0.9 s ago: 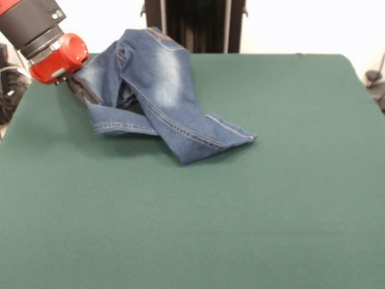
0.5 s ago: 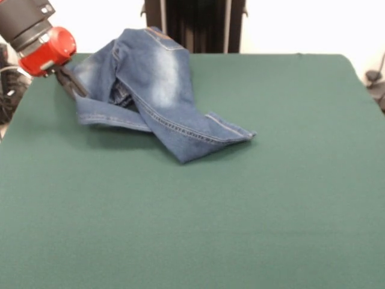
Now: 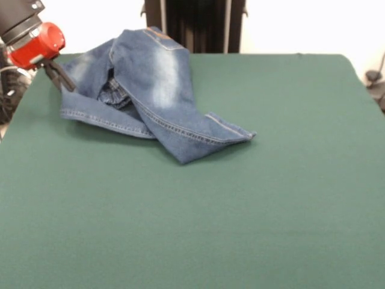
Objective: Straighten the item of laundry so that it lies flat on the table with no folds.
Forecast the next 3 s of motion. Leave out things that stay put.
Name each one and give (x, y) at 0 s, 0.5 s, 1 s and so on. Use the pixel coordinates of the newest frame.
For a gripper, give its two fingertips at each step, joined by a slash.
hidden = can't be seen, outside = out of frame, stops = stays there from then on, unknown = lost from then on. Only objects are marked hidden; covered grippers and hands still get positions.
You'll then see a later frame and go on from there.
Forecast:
blue denim jeans: (148, 96) (147, 97) (148, 98) (147, 99) (140, 102) (127, 109) (111, 115)
robot gripper: (72, 89)/(66, 94) (72, 96)/(64, 102) (79, 97)/(72, 103) (72, 99)/(65, 105) (55, 110)/(49, 115) (23, 119)/(17, 124) outside

